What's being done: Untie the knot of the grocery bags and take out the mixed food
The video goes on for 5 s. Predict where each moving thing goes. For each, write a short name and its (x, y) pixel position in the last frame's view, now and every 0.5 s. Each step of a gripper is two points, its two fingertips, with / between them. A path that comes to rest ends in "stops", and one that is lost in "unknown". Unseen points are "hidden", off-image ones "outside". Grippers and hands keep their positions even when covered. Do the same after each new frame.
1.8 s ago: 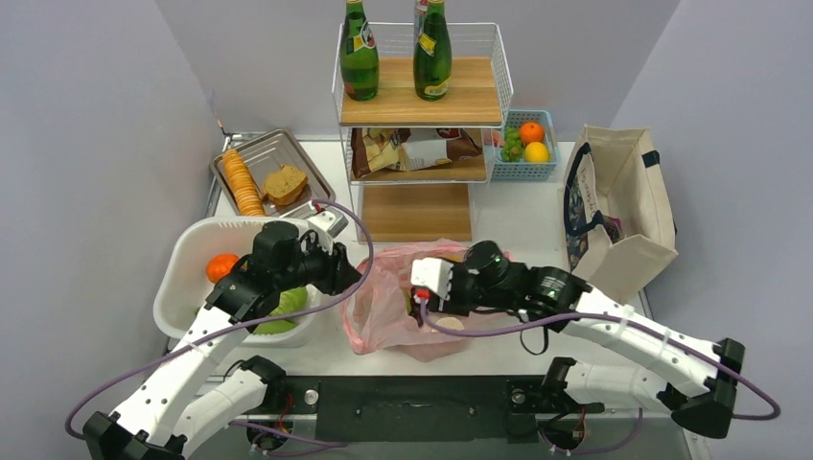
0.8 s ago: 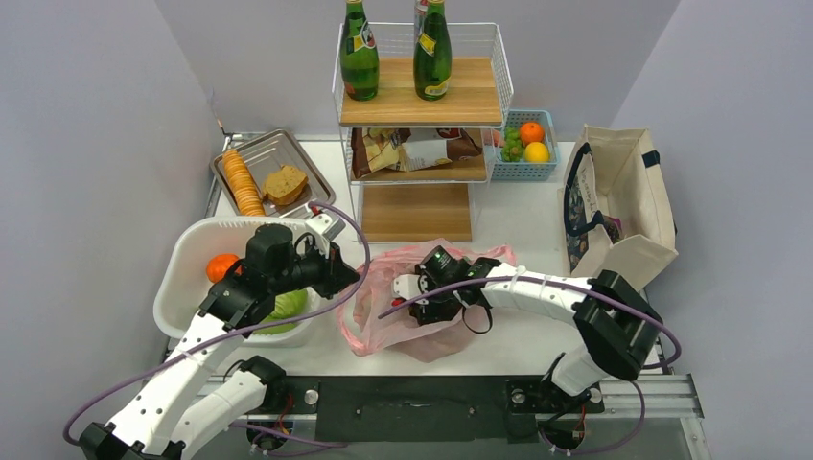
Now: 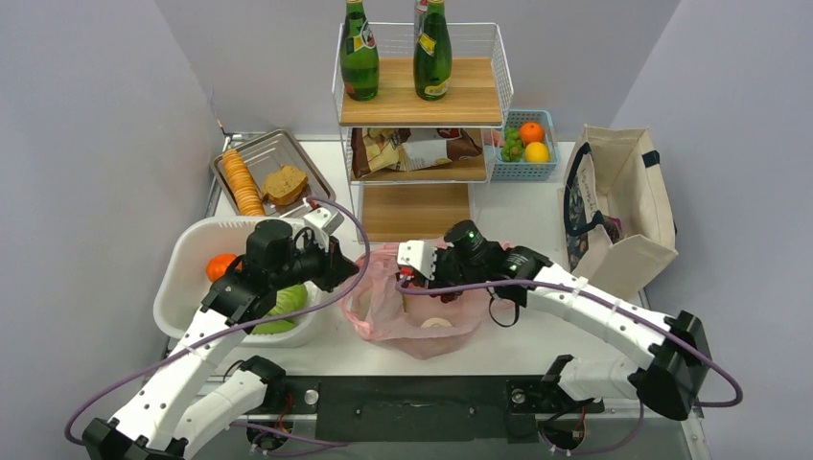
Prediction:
dark red grapes: (438, 283) (434, 262) (550, 217) (545, 120) (524, 105) hidden hidden hidden hidden hidden hidden
robot's left gripper: (357, 267)/(359, 268) (352, 260)/(354, 261) (354, 259)/(356, 261) (353, 257)/(355, 258) (349, 252)/(351, 253) (347, 250)/(349, 251) (350, 252)/(352, 253) (360, 260)/(361, 262) stops
robot's right gripper: (429, 278)/(429, 273) (442, 265)/(443, 259) (547, 217)/(554, 215) (545, 120)/(551, 121) (517, 102)/(522, 102) (488, 120)/(505, 120) (511, 135)/(538, 136) (489, 215)/(514, 198) (432, 292)/(434, 274) (438, 281)/(439, 253) (448, 284)/(448, 257)

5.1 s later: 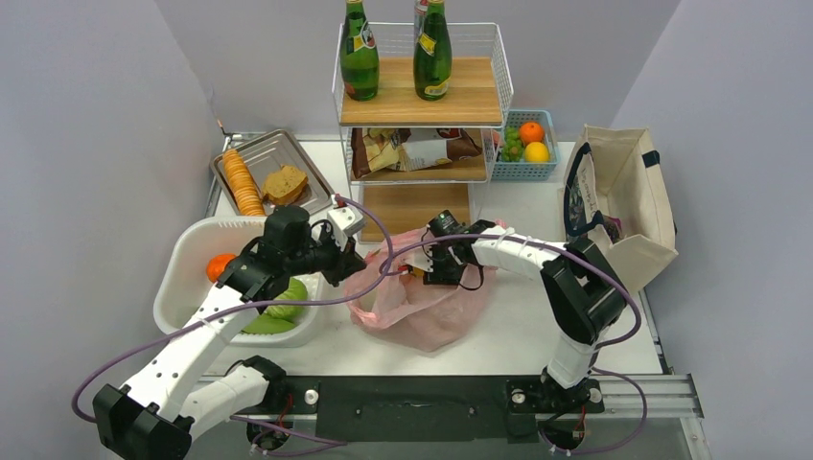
pink plastic bag: (419, 290) (418, 291) (417, 293) (414, 287) (413, 283) (414, 281) (410, 274) (411, 279) (417, 286) (423, 286) (427, 282)
yellow mango: (426, 272) (425, 278) (428, 281) (423, 273) (422, 267) (423, 262) (427, 254) (432, 266) (442, 267) (471, 233) (552, 175)
robot's left gripper: (365, 263)/(367, 265) (365, 264)/(367, 266) (364, 275)/(365, 277) (356, 276)/(358, 278) (354, 276)/(355, 278) (355, 276)/(356, 278) (355, 275)/(356, 277) (355, 274)/(357, 276) (359, 274)/(360, 277) (377, 283)/(378, 285) (385, 276)/(386, 278)
robot's right gripper: (449, 281)/(448, 266) (449, 277)/(449, 258) (422, 293)/(417, 263) (402, 279)/(399, 258) (420, 275)/(420, 272) (424, 274)/(421, 243) (412, 261)/(405, 232) (430, 287)/(423, 267) (419, 286)/(417, 262) (454, 244)/(466, 221) (549, 154)/(574, 150)

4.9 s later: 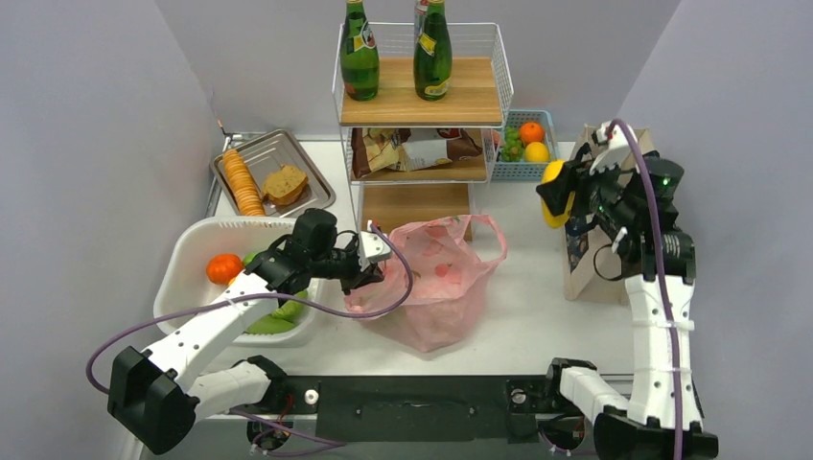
pink plastic bag: (427, 282) (427, 282) (426, 283) (426, 284) (426, 287) (427, 291) (423, 287) (427, 296) stops
yellow mango: (555, 193) (544, 124) (519, 124) (507, 142) (506, 140) stops
robot's left gripper: (384, 277)/(384, 279) (385, 273)/(386, 275) (380, 276)/(381, 278) (378, 278)/(379, 281) (378, 278)/(379, 281) (384, 284)/(384, 287) (382, 274)/(382, 277) (369, 291)/(369, 294) (364, 263)/(364, 295) (427, 306)/(426, 312) (434, 303)/(427, 332)
robot's right gripper: (539, 186)/(563, 179) (537, 101)/(561, 102) (506, 107)/(527, 109) (497, 112)/(529, 114) (517, 132)/(551, 137) (462, 237)/(492, 206) (456, 236)/(458, 230) (451, 282)/(452, 279) (450, 297)/(451, 295) (443, 281)/(445, 279) (443, 283)/(444, 281)

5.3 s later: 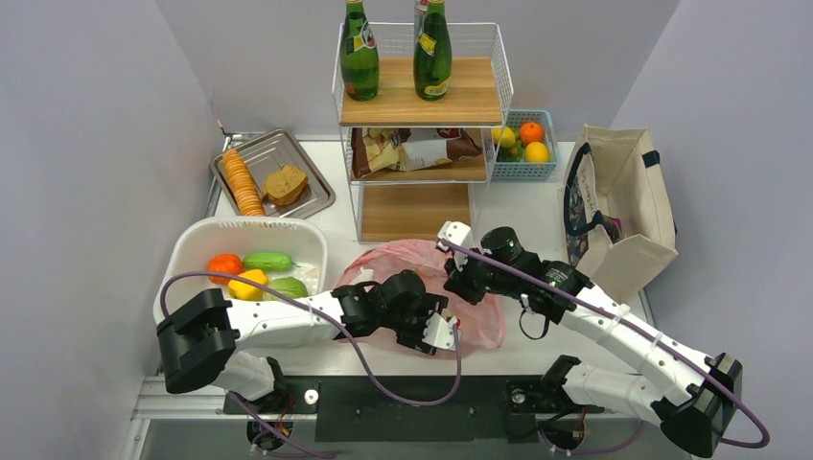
beige mushroom: (438, 318) (438, 319) (433, 303) (420, 288) (330, 215) (306, 243) (298, 266) (306, 267) stops
robot's left gripper: (437, 311)/(431, 337) (440, 317)/(437, 331) (453, 299)/(452, 310) (428, 295)/(425, 307) (333, 204)/(340, 215) (253, 253)/(262, 257) (285, 245)/(307, 265) (356, 238)/(362, 270) (429, 298)/(424, 314) (422, 283)/(412, 316) (396, 271)/(391, 307)

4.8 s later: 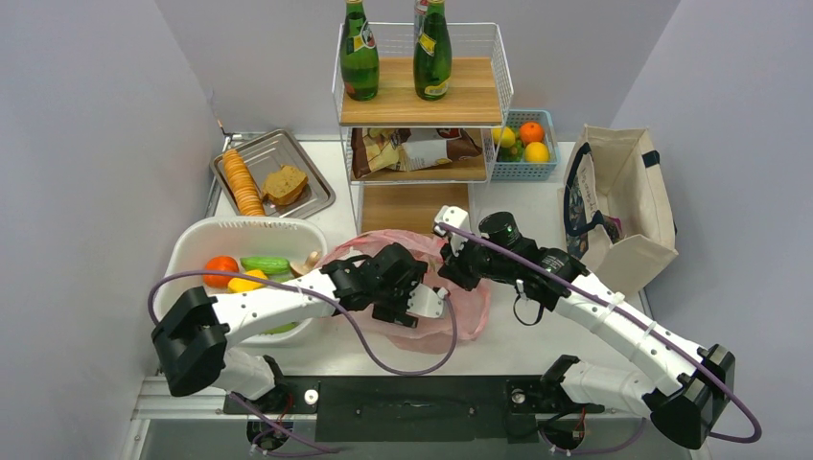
pink plastic bag: (412, 290) (408, 296) (409, 291) (409, 291) (408, 293) (409, 293) (410, 291) (418, 287) (427, 286) (436, 285) (438, 285)
round light green vegetable: hidden (398, 277) (396, 276) hidden (400, 280) (398, 265) (395, 240) hidden hidden hidden hidden
robot's left gripper: (404, 272)/(397, 307) (374, 277)/(371, 312) (395, 271)/(391, 308) (398, 271)/(393, 306) (397, 270)/(397, 280) (420, 295)/(419, 300) (402, 242)/(404, 251) (242, 222)/(250, 224) (230, 255)/(261, 268) (290, 233)/(313, 260) (308, 221)/(330, 252)
robot's right gripper: (439, 272)/(440, 270) (440, 273)/(441, 271) (440, 274)/(442, 272) (440, 274)/(442, 272) (441, 273)/(442, 270) (441, 269)/(442, 267) (447, 263)/(449, 261) (457, 268)/(458, 266) (476, 266)/(478, 264) (479, 252)/(500, 229) (586, 176)/(629, 169)

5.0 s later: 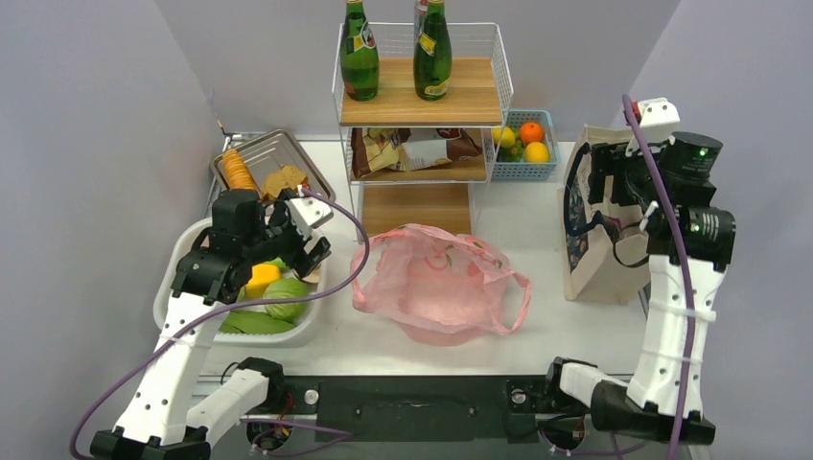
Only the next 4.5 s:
beige canvas tote bag: (617, 213) (617, 215) (615, 230) (610, 252) stops
purple plastic bag: (612, 230) (612, 230) hidden (605, 273) (605, 273) hidden hidden hidden (615, 230) (606, 168)
robot's left gripper: (310, 221)/(331, 251) (319, 218)/(339, 250) (329, 215)/(349, 247) (342, 215)/(359, 248) (342, 215)/(360, 247) (340, 217)/(358, 249) (338, 216)/(356, 249) (337, 216)/(355, 249) (340, 215)/(358, 249) (352, 193)/(371, 228)
robot's right gripper: (589, 178)/(633, 172) (595, 227)/(623, 224) (597, 258)/(600, 257) (577, 256)/(611, 235) (605, 248)/(637, 241) (581, 282)/(617, 272) (599, 279)/(605, 277) (606, 260)/(615, 258) (620, 232)/(630, 230) (626, 172)/(637, 171)

